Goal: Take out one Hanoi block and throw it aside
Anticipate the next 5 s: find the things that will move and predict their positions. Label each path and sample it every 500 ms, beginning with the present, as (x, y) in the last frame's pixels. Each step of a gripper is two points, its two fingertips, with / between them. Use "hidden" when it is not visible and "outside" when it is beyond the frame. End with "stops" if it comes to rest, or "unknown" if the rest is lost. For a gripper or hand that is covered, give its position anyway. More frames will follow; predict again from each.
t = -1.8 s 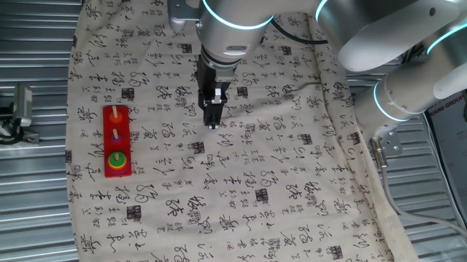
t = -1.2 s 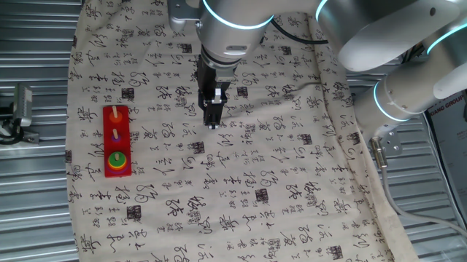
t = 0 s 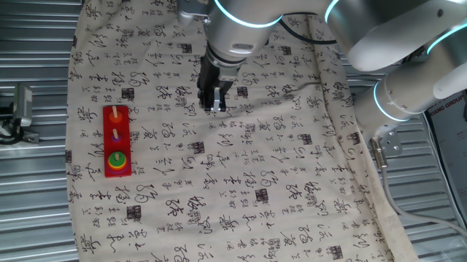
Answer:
gripper: (203, 109)/(202, 103) (203, 106)/(203, 106) (203, 106)/(203, 106) (203, 106)/(203, 106) (199, 109)/(199, 109) (190, 112)/(190, 112) (178, 116)/(178, 116) (171, 125)/(171, 125) (166, 132)/(166, 132) (157, 139)/(157, 139) (152, 141)/(152, 141)

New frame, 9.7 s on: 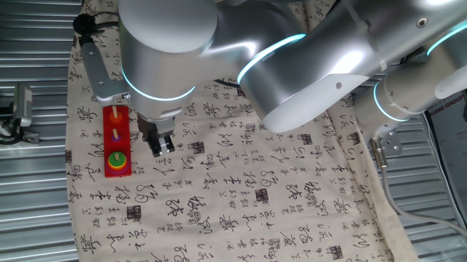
gripper: (151, 141)/(151, 141) (151, 141)/(151, 141) (151, 140)/(151, 140) (151, 141)/(151, 141) (151, 141)/(151, 141) (151, 141)/(151, 141) (150, 141)/(150, 141) (150, 141)/(150, 141) (140, 143)/(140, 143) (128, 148)/(128, 148) (122, 150)/(122, 150)

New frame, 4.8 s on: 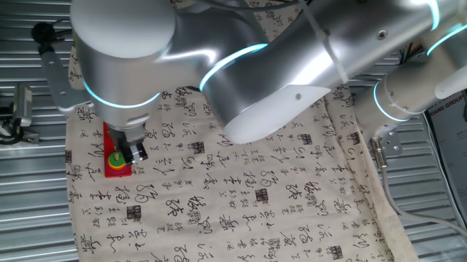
gripper: (125, 149)/(125, 149) (123, 150)/(123, 150) (123, 151)/(122, 150) (124, 155)/(120, 147) (120, 160)/(115, 148) (121, 162)/(114, 146) stops

